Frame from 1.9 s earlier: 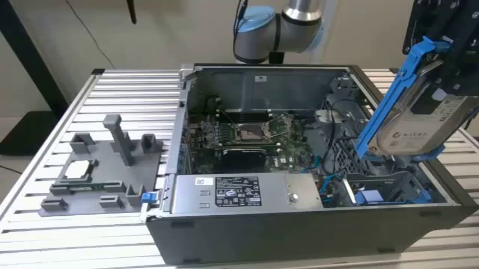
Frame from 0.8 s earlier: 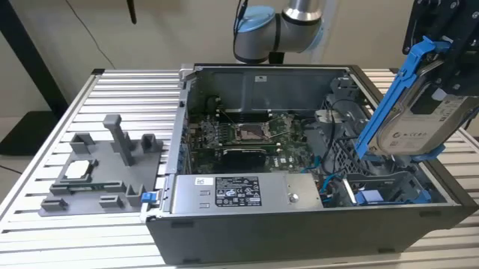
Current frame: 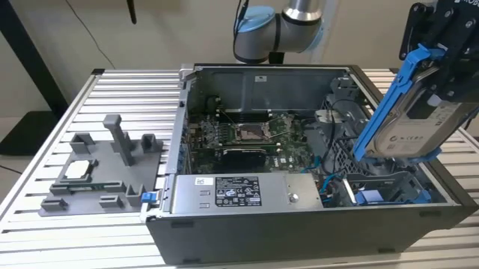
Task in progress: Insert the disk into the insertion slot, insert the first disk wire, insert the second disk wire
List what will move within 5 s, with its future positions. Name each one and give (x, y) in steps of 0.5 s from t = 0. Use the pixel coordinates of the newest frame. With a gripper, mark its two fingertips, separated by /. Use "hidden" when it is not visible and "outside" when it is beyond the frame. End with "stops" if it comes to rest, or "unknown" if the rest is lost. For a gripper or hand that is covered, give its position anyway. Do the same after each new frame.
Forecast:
hard disk in blue caddy: (424, 109) (421, 114) (419, 119) (417, 124) (414, 129) (412, 134) (410, 139) (408, 143) (406, 147) (404, 149) (402, 152)
gripper: (410, 109)/(410, 109) (407, 115)/(407, 115) (406, 119)/(406, 119) (405, 123)/(405, 123) (403, 128)/(403, 128) (402, 133)/(402, 133) (400, 139)/(400, 139) (398, 144)/(398, 144) (397, 148)/(397, 148) (395, 149)/(395, 149) (393, 152)/(393, 152)

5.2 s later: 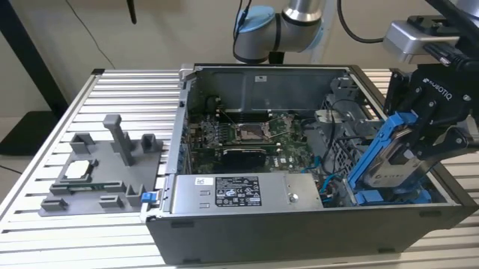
hard disk in blue caddy: (401, 153) (399, 156) (392, 168) (379, 188) (373, 198) stops
gripper: (392, 154)/(392, 154) (389, 158)/(389, 158) (385, 149)/(396, 166) (379, 131)/(412, 177) (377, 127)/(409, 172) (374, 122)/(404, 165) (371, 117)/(399, 158) (367, 114)/(394, 154) (363, 113)/(388, 154) stops

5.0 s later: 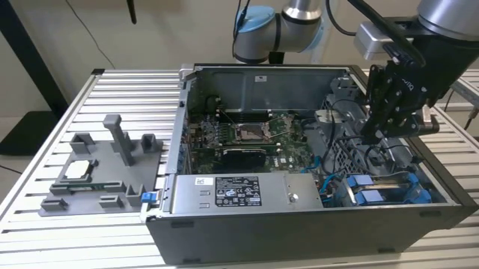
gripper: (362, 113)/(385, 154) (369, 137)/(369, 137) (369, 138)/(369, 138) (369, 139)/(369, 139) (372, 145)/(372, 145) (375, 151)/(375, 151) (379, 155)/(379, 155) (386, 159)/(386, 159) (391, 162)/(391, 162) (397, 166)/(397, 166) (397, 167)/(397, 167)

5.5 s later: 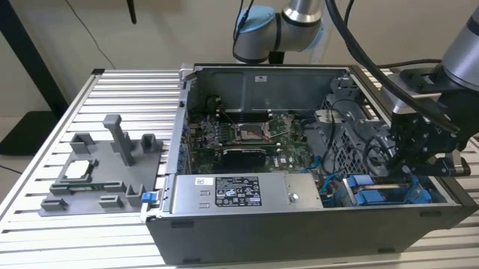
gripper: (395, 170)/(395, 170) (396, 172)/(396, 172) (396, 172)/(396, 172) (395, 174)/(395, 174) (386, 148)/(413, 192) (392, 138)/(422, 183) (396, 132)/(427, 177) (401, 131)/(434, 177) (412, 131)/(446, 176) (413, 131)/(446, 176) (413, 127)/(444, 172)

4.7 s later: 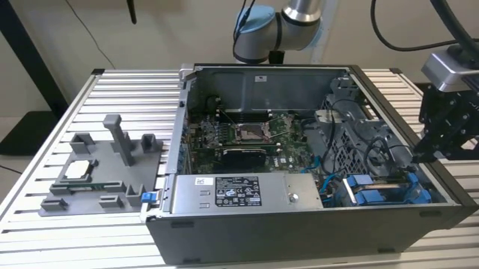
gripper: (413, 129)/(445, 174) (411, 128)/(442, 173) (411, 128)/(440, 174) (410, 128)/(437, 173) (416, 153)/(416, 153) (414, 153)/(414, 153) (413, 151)/(413, 151) (407, 126)/(429, 173) (409, 127)/(431, 173) (411, 130)/(434, 177) (419, 158)/(419, 158)

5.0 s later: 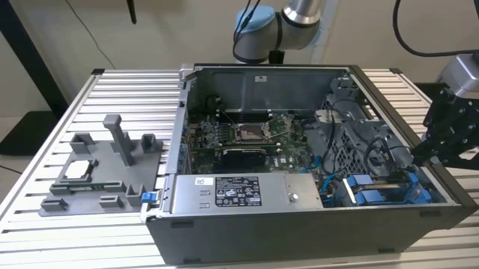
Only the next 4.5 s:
gripper: (419, 158)/(419, 158) (419, 159)/(419, 159) (419, 159)/(419, 159) (420, 160)/(420, 160) (419, 159)/(419, 159) (418, 156)/(418, 156) (418, 146)/(425, 164) (416, 131)/(434, 179) (415, 142)/(427, 173) (416, 159)/(416, 159)

